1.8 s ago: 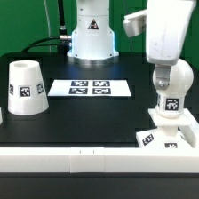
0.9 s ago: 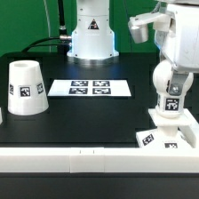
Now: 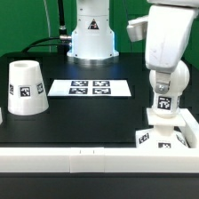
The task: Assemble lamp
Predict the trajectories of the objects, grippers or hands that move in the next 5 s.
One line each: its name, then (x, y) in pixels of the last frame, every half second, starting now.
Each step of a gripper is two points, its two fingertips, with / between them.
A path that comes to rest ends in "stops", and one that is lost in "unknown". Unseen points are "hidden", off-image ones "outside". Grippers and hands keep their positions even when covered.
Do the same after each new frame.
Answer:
white lamp bulb: (169, 87) (169, 87) (169, 87) (169, 88) (171, 88) (174, 88) (177, 89) (178, 89) (176, 89) (174, 89) (174, 89)
white square lamp base: (164, 134) (164, 134) (163, 134) (163, 134) (165, 134) (167, 134) stops
gripper: (164, 89)/(168, 79) (155, 88)/(176, 80) (152, 86)/(183, 82) (150, 85)/(187, 84) (157, 85)/(194, 87) (162, 82)/(195, 88) (171, 81)/(194, 90) (181, 82)/(189, 92) (183, 82)/(183, 94) (175, 82)/(188, 93) (164, 84)/(194, 90)

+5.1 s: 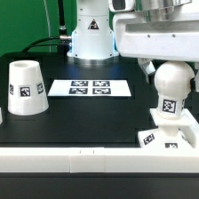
gripper: (161, 83)/(194, 89) (152, 82)/(197, 83) (151, 85)/(197, 81) (158, 85)/(195, 77) (165, 88)/(187, 77) (172, 88)/(176, 76) (174, 90)/(166, 77) (178, 91)/(160, 79) (180, 94)/(163, 81) (177, 93)/(164, 82) (166, 92)/(166, 82)

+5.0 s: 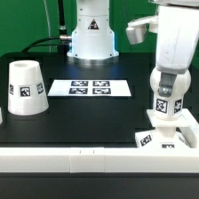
white lamp bulb: (170, 90) (171, 90) (172, 90) (166, 88) (162, 86) (161, 85) stops
white square lamp base: (165, 136) (165, 136) (166, 135) (161, 133) (156, 132) stops
gripper: (166, 92)/(166, 82) (159, 91)/(176, 83) (154, 89)/(184, 84) (151, 86)/(186, 85) (144, 83)/(182, 85) (142, 75)/(187, 78) (119, 45)/(162, 45) (119, 47)/(161, 47) (82, 56)/(120, 55) (78, 59)/(115, 58) (47, 59)/(82, 57)

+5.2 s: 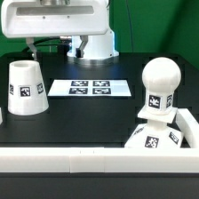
white square lamp base: (155, 131) (155, 131) (155, 131) (155, 131) (155, 131) (155, 131) (155, 131) (155, 131) (155, 131) (154, 131) (150, 129)
white lamp shade: (27, 89) (27, 89) (27, 89) (27, 89) (28, 87) (31, 85) (54, 80) (88, 56) (99, 45) (112, 44) (129, 57)
gripper: (41, 59)/(76, 57) (38, 60)/(72, 58) (24, 64)/(57, 62) (27, 71)/(59, 68) (38, 72)/(46, 71) (41, 72)/(43, 72) (70, 69)/(72, 68) (100, 38)/(102, 38) (103, 29)/(106, 28) (137, 7)/(140, 6) (181, 10)/(184, 9)

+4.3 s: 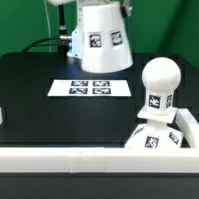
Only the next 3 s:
white lamp bulb: (161, 85) hidden hidden hidden hidden (137, 83) (137, 83)
white square lamp base: (155, 131) (151, 130) (148, 128) (143, 127) (137, 128) (133, 128) (133, 128)
white lamp shade: (105, 38) (122, 52) (139, 65) (148, 75) (141, 82) (136, 87) (136, 87)
gripper: (117, 20)/(120, 19) outside (178, 36)/(181, 35) (167, 55)/(170, 55) (155, 54)/(167, 52) (134, 36)/(178, 27) (140, 23)/(187, 14)

